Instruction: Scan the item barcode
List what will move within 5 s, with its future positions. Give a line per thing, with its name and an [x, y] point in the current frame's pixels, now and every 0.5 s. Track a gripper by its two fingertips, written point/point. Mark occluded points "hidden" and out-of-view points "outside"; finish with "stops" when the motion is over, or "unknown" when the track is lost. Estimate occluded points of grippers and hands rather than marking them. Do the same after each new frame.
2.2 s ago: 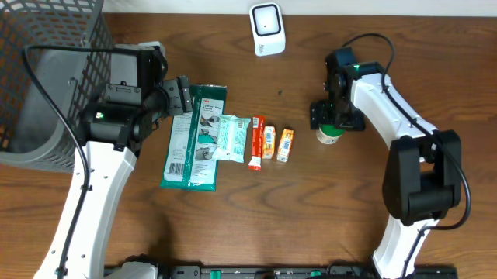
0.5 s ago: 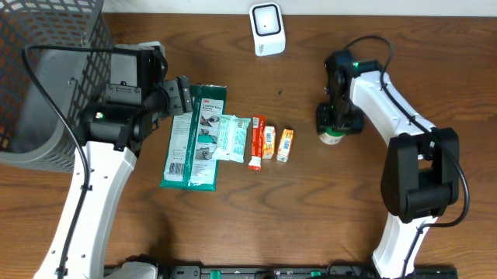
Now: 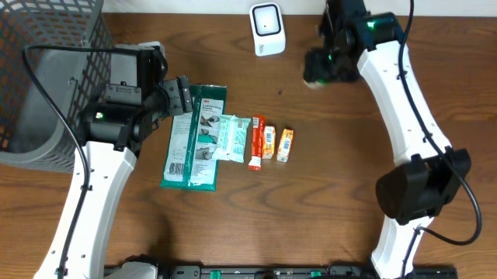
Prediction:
white jar with green lid: [318, 74] [271, 7] [269, 4] hidden [273, 11] [285, 10] [318, 14] [403, 94] [419, 118] [418, 129] [418, 137]
robot's right gripper: [306, 75]/[330, 75] [255, 17]/[279, 12] [258, 1]/outside [257, 10]/[279, 1] [266, 17]/[286, 9] [258, 8]/outside [307, 26]/[330, 24] [402, 100]/[426, 107] [406, 133]/[430, 144] [401, 128]/[435, 144] [379, 94]/[402, 116]

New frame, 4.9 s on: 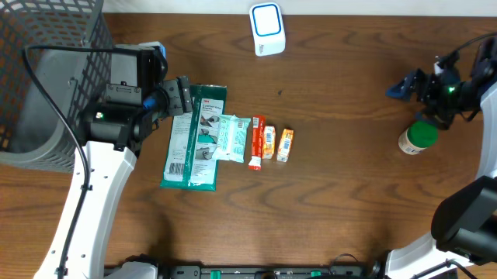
small orange tissue pack: [285, 145] [285, 145] [285, 145] [285, 145] [286, 146] [290, 147] [302, 150] [302, 150] [306, 152] [319, 154] [322, 154]
small orange tissue pack: [269, 142] [269, 142] [269, 142] [269, 142] [269, 142] [270, 142] [280, 145] stops
robot's right gripper: [387, 92]/[413, 114] [312, 113]/[335, 125] [262, 130]/[294, 131] [250, 134]/[281, 131] [264, 147]/[293, 143] [274, 151]/[304, 147] [292, 152]/[323, 150] [287, 144]/[313, 144] [291, 148]/[306, 149] [315, 150]/[331, 152] [307, 154]/[324, 154]

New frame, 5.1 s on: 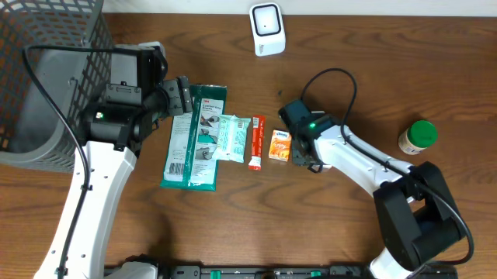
small orange tissue pack: [322, 154] hidden hidden hidden hidden hidden hidden [309, 147] [306, 133] [301, 95] hidden
robot's right gripper: [307, 156]/[323, 156] [313, 159]/[326, 159] [309, 153]/[325, 152] [313, 152]/[325, 151] [315, 152]/[315, 152] [302, 141]/[302, 141] [303, 143]/[303, 143] [302, 144]/[302, 144] [306, 130]/[306, 130] [305, 93]/[305, 93] [315, 1]/[315, 1]

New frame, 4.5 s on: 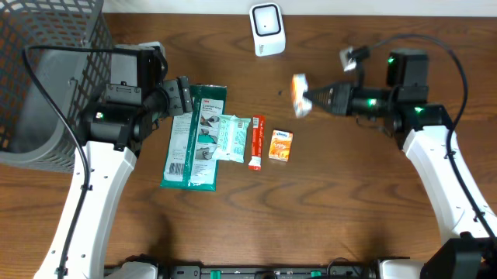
small orange tissue pack: [301, 95] hidden hidden [262, 5] [264, 12] [265, 13] [267, 6] [301, 23] [355, 101] [382, 125] [386, 126]
robot's right gripper: [305, 93]/[305, 93] [315, 1]/[315, 1] outside outside [269, 13]/[269, 13] [269, 14]/[269, 14] [270, 6]/[270, 6] [306, 9]/[306, 9] [359, 103]/[359, 103] [374, 119]/[374, 119] [371, 119]/[408, 124]

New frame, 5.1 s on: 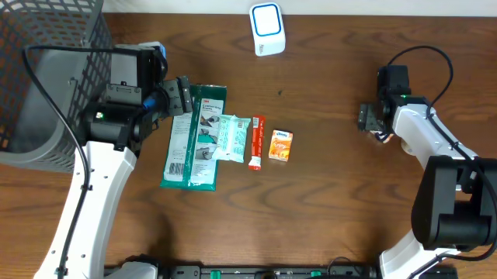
robot's right gripper: [371, 120]/[408, 124] [314, 102]/[346, 102] [253, 131]/[274, 126] [250, 139]/[273, 132] [263, 142]/[278, 139] [268, 147]/[282, 144] [283, 144]/[296, 140] [281, 151]/[295, 147] [280, 150]/[295, 146] [277, 147]/[292, 143] [290, 154]/[307, 147]

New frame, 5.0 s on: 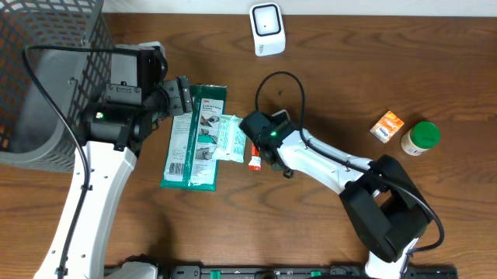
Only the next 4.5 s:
small orange tissue pack: hidden hidden hidden hidden hidden hidden hidden [294, 123] [287, 87] [260, 16]
robot's right gripper: [290, 154]/[307, 147] [282, 152]/[297, 146] [282, 149]/[295, 144] [286, 150]/[294, 147] [291, 149]/[294, 148] [291, 151]/[296, 149] [296, 152]/[296, 152] [292, 128]/[292, 128] [290, 90]/[290, 90] outside

